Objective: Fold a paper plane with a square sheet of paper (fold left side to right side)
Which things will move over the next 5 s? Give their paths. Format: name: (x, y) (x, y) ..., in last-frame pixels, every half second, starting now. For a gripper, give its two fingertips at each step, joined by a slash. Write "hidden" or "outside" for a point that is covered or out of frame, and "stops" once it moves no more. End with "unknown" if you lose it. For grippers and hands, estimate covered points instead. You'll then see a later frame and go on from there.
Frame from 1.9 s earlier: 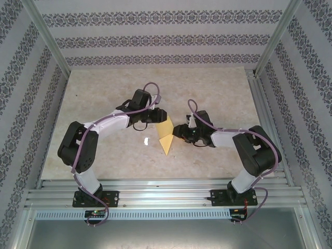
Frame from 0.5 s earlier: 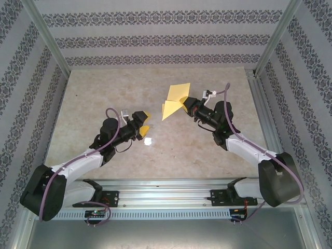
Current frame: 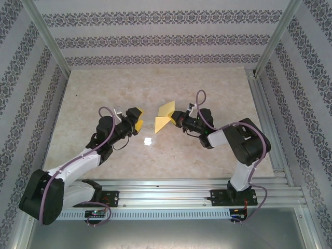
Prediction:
yellow paper: (165, 116) (163, 122) (166, 125) (170, 129) (168, 132) (167, 133) (165, 136) (163, 138) stops
robot's left gripper: (143, 121)/(144, 111) (134, 122)/(136, 113) (141, 124)/(144, 118) (153, 126)/(157, 122) (161, 129)/(165, 126) (164, 129)/(167, 127) (161, 132)/(164, 130) (158, 136)/(160, 135) (158, 136)/(160, 135) (158, 136)/(160, 135) (156, 125)/(162, 121)
robot's right gripper: (168, 115)/(168, 115) (168, 122)/(168, 122) (176, 133)/(176, 133) (174, 130)/(174, 130) (173, 134)/(173, 134) (172, 134)/(172, 134) (170, 133)/(174, 136) (169, 136)/(174, 139) (167, 141)/(172, 143) stops

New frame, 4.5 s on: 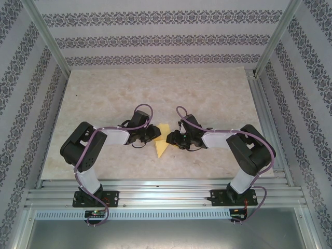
robot's left gripper: (158, 136)/(160, 134) (156, 125)/(162, 121) (154, 137)/(162, 134) (155, 144)/(160, 142) (153, 143)/(158, 142) (159, 134)/(161, 134) (163, 141)/(164, 141) (160, 143)/(161, 143) (154, 147)/(155, 147) stops
robot's right gripper: (166, 142)/(171, 145) (167, 143)/(171, 145) (167, 143)/(171, 145) (166, 143)/(171, 145) (166, 143)/(171, 145) (166, 143)/(171, 145) (166, 143)/(171, 145) (165, 142)/(170, 144) (167, 138)/(172, 140) (163, 139)/(167, 142) (160, 140)/(163, 142)

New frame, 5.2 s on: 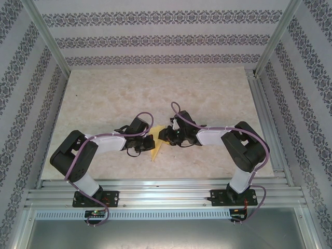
robot's right gripper: (158, 139)/(161, 141) (155, 136)/(158, 138) (159, 140)/(163, 142) (161, 141)/(164, 143) (160, 143)/(163, 145) (158, 148)/(160, 149) (157, 149)/(160, 150) (158, 151)/(159, 151) (160, 144)/(164, 147) (174, 142)/(175, 143) (169, 142)/(171, 143)

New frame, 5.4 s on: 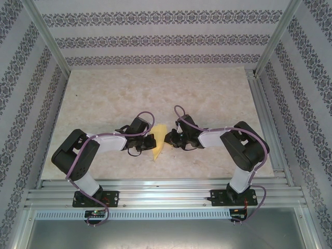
yellow paper: (158, 139) (156, 139) (155, 139) (155, 139) (155, 139) (155, 139) (155, 139) (154, 139) (151, 138) (148, 140) (148, 140)
robot's left gripper: (155, 146)/(155, 146) (155, 146)/(155, 146) (155, 146)/(155, 146) (155, 146)/(155, 146) (150, 144)/(153, 143) (150, 137)/(151, 137) (153, 137)/(155, 136) (155, 137)/(155, 137) (151, 134)/(151, 134) (147, 138)/(147, 138) (147, 138)/(147, 138)
robot's right gripper: (164, 142)/(166, 143) (161, 139)/(162, 140) (159, 138)/(161, 139) (157, 139)/(159, 139) (157, 140)/(159, 141) (157, 140)/(159, 141) (156, 141)/(158, 141) (156, 141)/(158, 142) (159, 133)/(161, 135) (158, 138)/(162, 139) (156, 125)/(157, 125)

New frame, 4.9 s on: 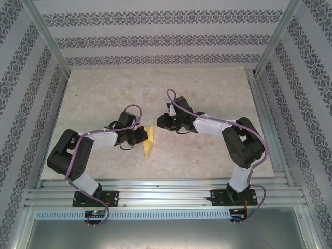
yellow paper: (148, 140) (148, 140) (148, 140) (147, 139) (146, 139) (145, 139) (144, 140) (142, 139) (141, 139) (142, 139) (147, 136)
robot's left gripper: (147, 138)/(147, 138) (147, 138)/(147, 138) (147, 138)/(147, 138) (147, 137)/(147, 137) (146, 133)/(146, 133) (145, 133)/(145, 133) (143, 136)/(143, 136) (140, 139)/(141, 139) (141, 137)/(141, 137) (141, 137)/(141, 137) (144, 133)/(144, 133)
robot's right gripper: (157, 125)/(159, 126) (154, 128)/(155, 128) (152, 127)/(153, 128) (153, 128)/(153, 128) (153, 128)/(154, 128) (155, 128)/(158, 130) (147, 141)/(148, 141) (143, 143)/(144, 144) (141, 150)/(148, 150) (141, 152)/(148, 152) (146, 151)/(151, 151)

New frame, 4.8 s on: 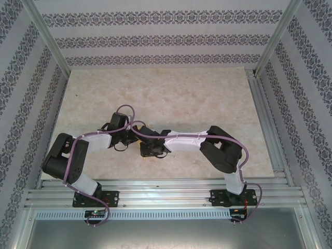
yellow paper: (142, 139) (155, 132) (168, 125) (166, 135) (165, 136) (165, 135) (164, 134) stops
robot's left gripper: (142, 136)/(142, 136) (154, 129)/(154, 129) (173, 119)/(173, 119) (167, 130)/(167, 130) (167, 131)/(167, 131) (166, 130)/(166, 130) (163, 130)/(163, 130) stops
robot's right gripper: (144, 153)/(148, 153) (156, 141)/(165, 142) (189, 126)/(198, 129) (185, 133)/(191, 135) (175, 130)/(179, 133) (171, 131)/(174, 133) (170, 123)/(174, 125) (166, 117)/(173, 122) (162, 115)/(170, 121) (159, 116)/(168, 122) (159, 118)/(168, 124)

